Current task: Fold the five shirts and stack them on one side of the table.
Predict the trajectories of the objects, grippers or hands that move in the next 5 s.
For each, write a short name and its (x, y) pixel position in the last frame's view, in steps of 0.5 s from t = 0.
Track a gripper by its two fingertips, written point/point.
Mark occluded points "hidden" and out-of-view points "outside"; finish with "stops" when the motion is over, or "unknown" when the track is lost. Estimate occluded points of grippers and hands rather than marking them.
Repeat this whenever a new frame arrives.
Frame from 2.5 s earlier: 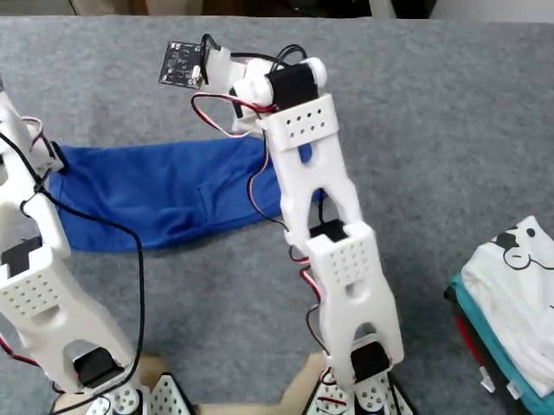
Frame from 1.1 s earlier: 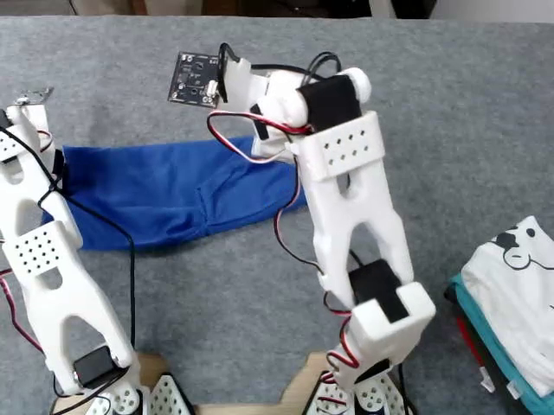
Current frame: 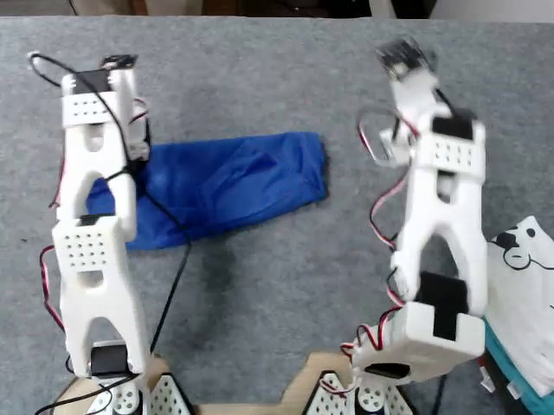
blue shirt: (206, 188) (229, 184) (247, 180) (253, 179) (254, 179) (254, 179) (254, 179) (254, 179) (255, 180) (257, 180) (260, 180)
left gripper: (136, 156)/(141, 156) (203, 142)/(209, 142) (266, 134)/(271, 135) (296, 137)/(301, 138) (299, 140)/(325, 144) (191, 123)/(213, 117) (180, 152)/(197, 142) (166, 155)/(182, 145) (160, 154)/(175, 143) stops
right gripper: (399, 162)/(416, 152) (403, 187)/(422, 182) (409, 187)/(428, 183) (409, 187)/(428, 183) (409, 187)/(428, 183) (370, 166)/(388, 154) (290, 145)/(304, 130) (270, 156)/(283, 142) (285, 166)/(295, 154) (307, 177)/(315, 166) (312, 175)/(320, 164)

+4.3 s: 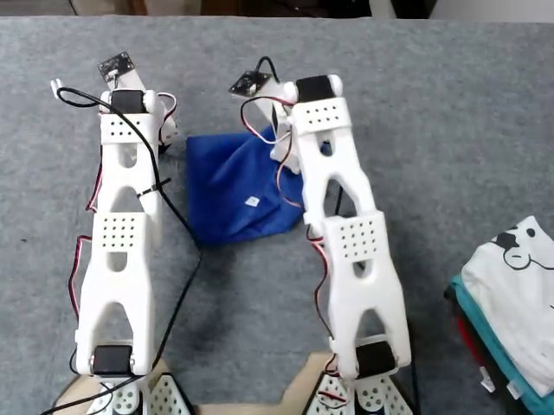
left gripper: (157, 153)/(171, 142) (157, 153)/(171, 142) (157, 153)/(171, 142) (157, 153)/(172, 142) (158, 153)/(172, 142) (158, 153)/(172, 142) (158, 153)/(172, 142) (158, 153)/(172, 142) (158, 153)/(172, 142) (168, 147)/(183, 135) (189, 145)/(204, 134)
right gripper: (294, 172)/(303, 161) (327, 184)/(334, 173) (288, 162)/(298, 150) (281, 169)/(291, 159) (290, 174)/(299, 163) (307, 182)/(315, 172) (327, 184)/(335, 174) (295, 173)/(304, 163) (328, 187)/(337, 176) (328, 171)/(338, 159) (313, 139)/(326, 127)

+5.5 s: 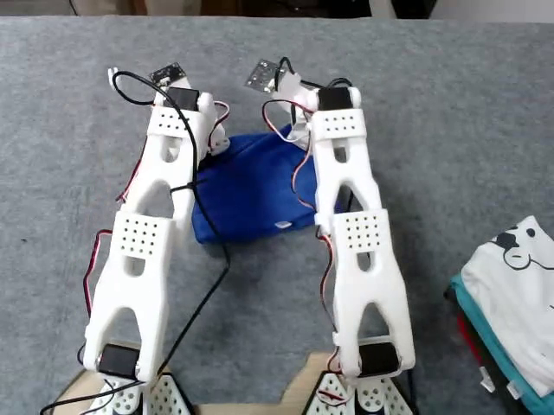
blue shirt: (265, 182) (261, 181) (261, 180) (260, 180) (261, 181) (261, 181) (261, 180) (261, 182) (261, 182) (269, 174) (325, 167)
left gripper: (204, 163)/(214, 156) (190, 156)/(198, 150) (189, 150)/(200, 143) (188, 144)/(201, 135) (189, 147)/(204, 137) (186, 143)/(203, 132) (175, 142)/(194, 131) (159, 146)/(180, 134) stops
right gripper: (303, 152)/(311, 144) (313, 150)/(319, 145) (313, 162)/(318, 157) (312, 174)/(318, 168) (318, 196)/(324, 190) (323, 175)/(330, 168) (314, 169)/(325, 158) (299, 189)/(314, 173) (300, 189)/(312, 177) (315, 174)/(321, 168) (374, 159)/(380, 155)

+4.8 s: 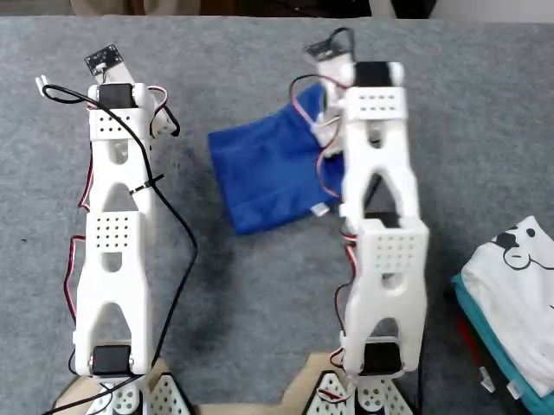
blue shirt: (282, 163) (390, 172) (480, 218) (516, 267) (516, 279) (511, 272) stops
left gripper: (156, 146)/(177, 134) (156, 146)/(177, 134) (156, 146)/(177, 134) (156, 146)/(177, 134) (156, 147)/(178, 135) (154, 156)/(175, 144) (130, 186)/(152, 178) (107, 217)/(129, 211) (104, 248)/(126, 244) (114, 280)/(134, 276) (120, 300)/(142, 297)
right gripper: (333, 154)/(339, 149) (435, 167)/(441, 165) (515, 244)/(521, 245) (543, 323)/(548, 328) (542, 333)/(551, 344) (530, 311)/(541, 324) (477, 294)/(493, 299) (425, 277)/(444, 274) (393, 282)/(413, 275) (374, 302)/(393, 294) (366, 311)/(384, 303)

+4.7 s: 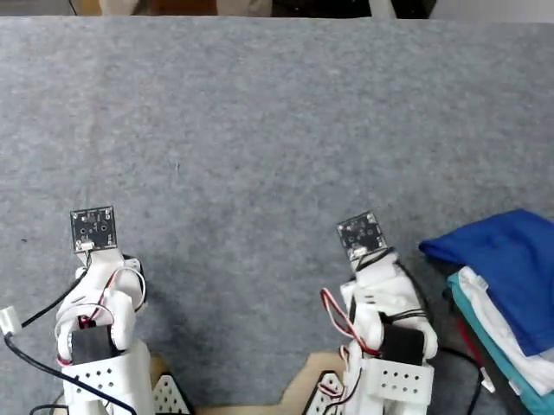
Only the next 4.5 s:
left gripper: (118, 292)/(138, 289) (121, 303)/(143, 300) stops

